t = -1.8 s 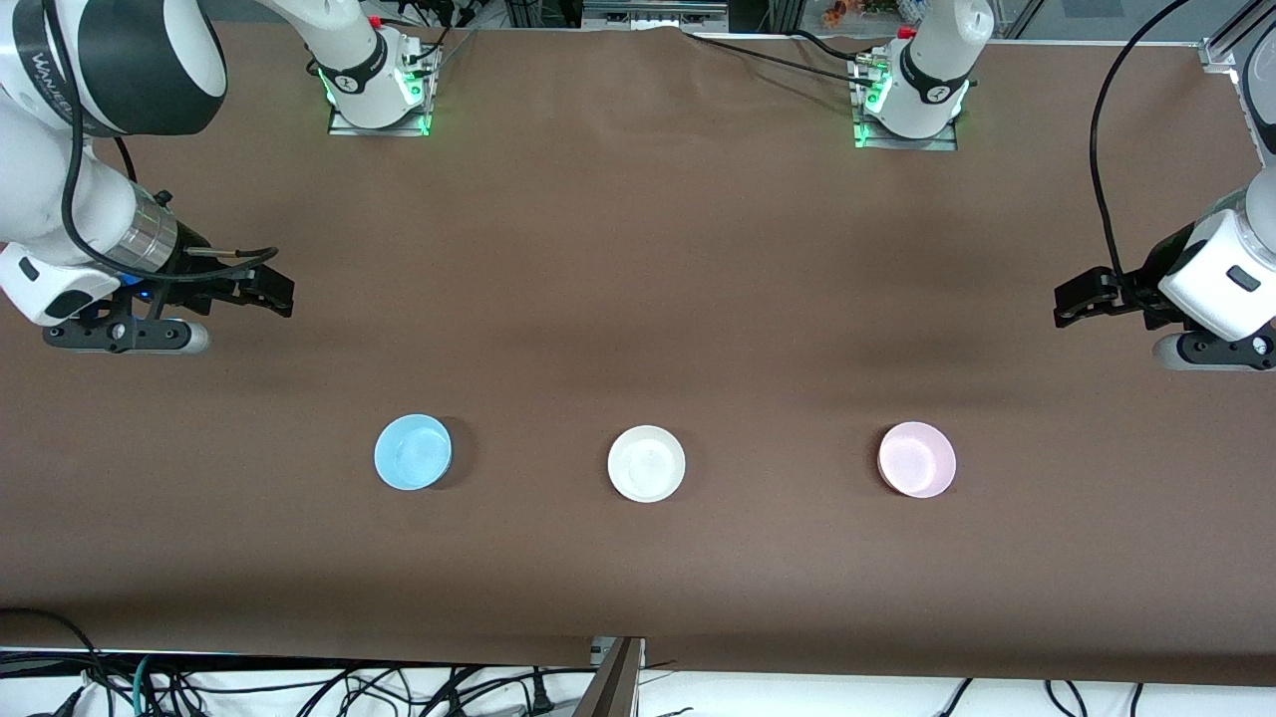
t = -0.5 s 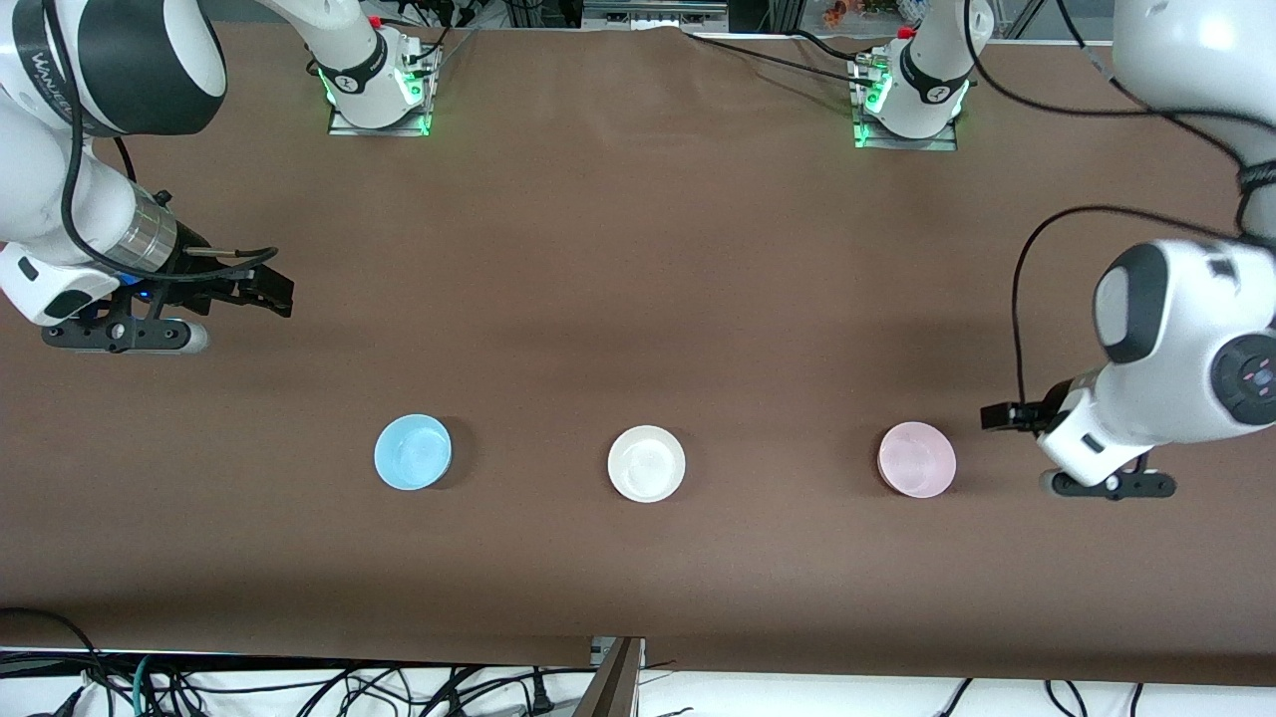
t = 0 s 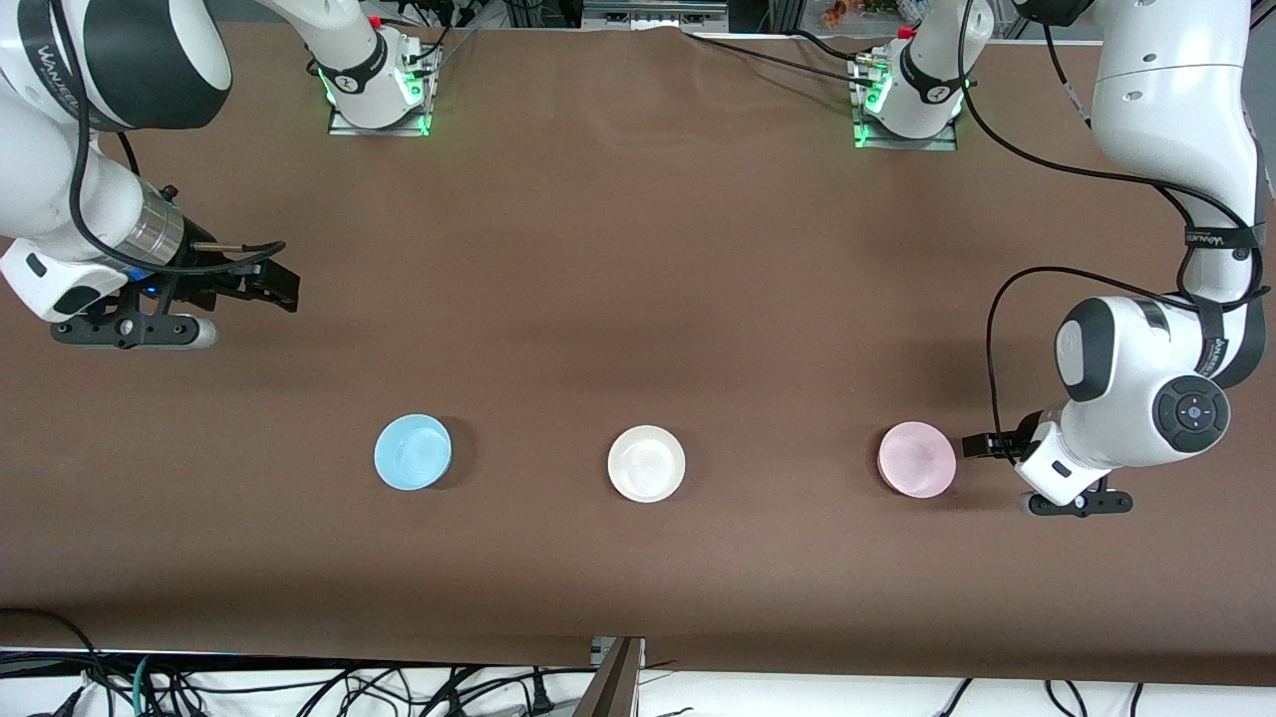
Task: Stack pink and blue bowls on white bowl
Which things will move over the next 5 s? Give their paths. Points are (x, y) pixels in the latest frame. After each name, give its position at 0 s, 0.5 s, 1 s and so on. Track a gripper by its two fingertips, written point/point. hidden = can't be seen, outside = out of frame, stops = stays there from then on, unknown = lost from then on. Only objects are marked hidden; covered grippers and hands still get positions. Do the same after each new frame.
pink bowl: (917, 460) (917, 460) (917, 460) (917, 460) (917, 458) (917, 454) (916, 447) (890, 461) (790, 439) (689, 416) (669, 432)
robot's left gripper: (969, 451)/(1028, 449) (950, 441)/(1006, 439) (937, 430)/(992, 429) (932, 426)/(981, 426) (927, 432)/(974, 431) (928, 436)/(959, 435) (946, 446)/(947, 446) (925, 456)/(926, 456) (806, 432)/(807, 431) (715, 399)/(716, 398) (694, 414)/(696, 413)
robot's right gripper: (215, 304)/(290, 306) (216, 302)/(291, 303) (216, 302)/(291, 304) (214, 304)/(289, 306) (213, 305)/(289, 307) (213, 307)/(288, 309) (212, 308)/(288, 309) (212, 309)/(287, 311) (211, 310)/(286, 312) (212, 328)/(287, 330) (220, 345)/(293, 347)

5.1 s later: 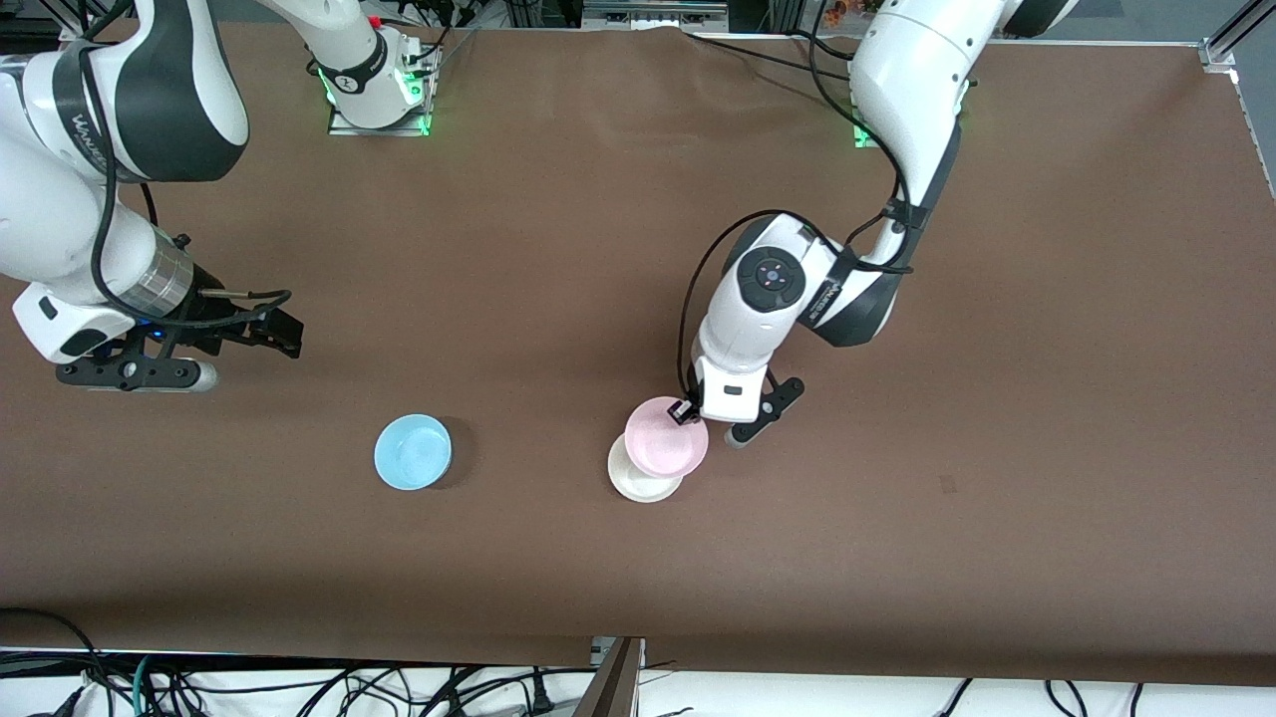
pink bowl: (666, 436) (654, 452) (650, 454) (650, 454) (648, 451) (647, 457) stops
robot's left gripper: (690, 417)/(691, 416) (678, 430)/(680, 429) (674, 430)/(675, 429) (674, 430)/(676, 429) (671, 426)/(672, 425) (670, 432)/(671, 431) (669, 437)/(670, 436) (670, 438)/(671, 437) (669, 440)/(670, 439) (664, 449)/(675, 436) (684, 456)/(696, 442)
robot's right gripper: (220, 349)/(293, 352) (235, 372)/(305, 375) (245, 385)/(314, 388) (250, 387)/(319, 390) (253, 388)/(321, 391) (278, 411)/(342, 413) (303, 435)/(363, 437) (332, 448)/(387, 451) (356, 447)/(394, 449) (377, 446)/(393, 446) (387, 450)/(389, 450)

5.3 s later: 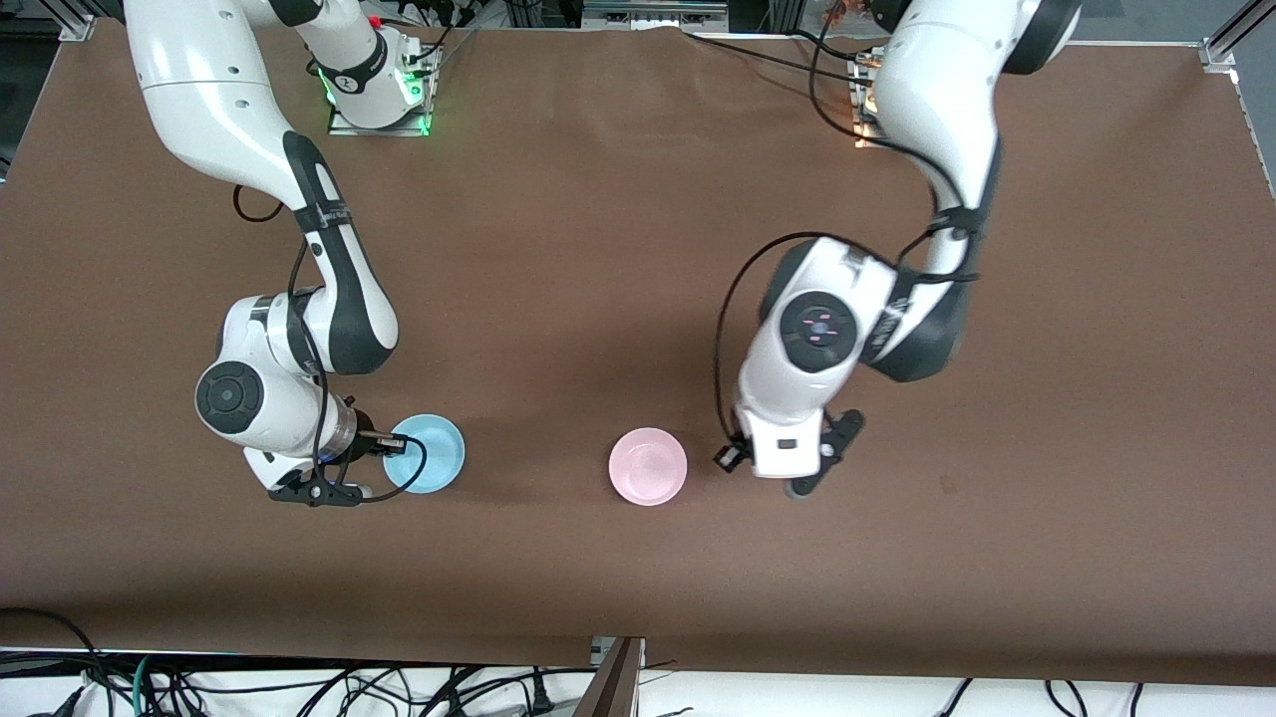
blue bowl: (423, 454) (503, 448) (596, 455) (642, 464) stops
robot's left gripper: (736, 455)/(749, 441) (935, 425)/(954, 412) (1070, 377)/(1098, 371) (1055, 349)/(1082, 344) (1045, 337)/(1073, 332) (1044, 337)/(1072, 333) (1043, 337)/(1071, 333) (1043, 338)/(1071, 333) (1048, 340)/(1076, 335) (1048, 340)/(1086, 336) (1040, 340)/(1109, 337)
robot's right gripper: (388, 450)/(390, 451) (466, 438)/(468, 439) (570, 440)/(571, 440) (612, 443)/(613, 444) (622, 442)/(623, 442) (619, 440)/(620, 441) (617, 441)/(618, 442) (616, 441)/(617, 442) (611, 439)/(621, 445) (579, 436)/(621, 463) (419, 392)/(484, 412)

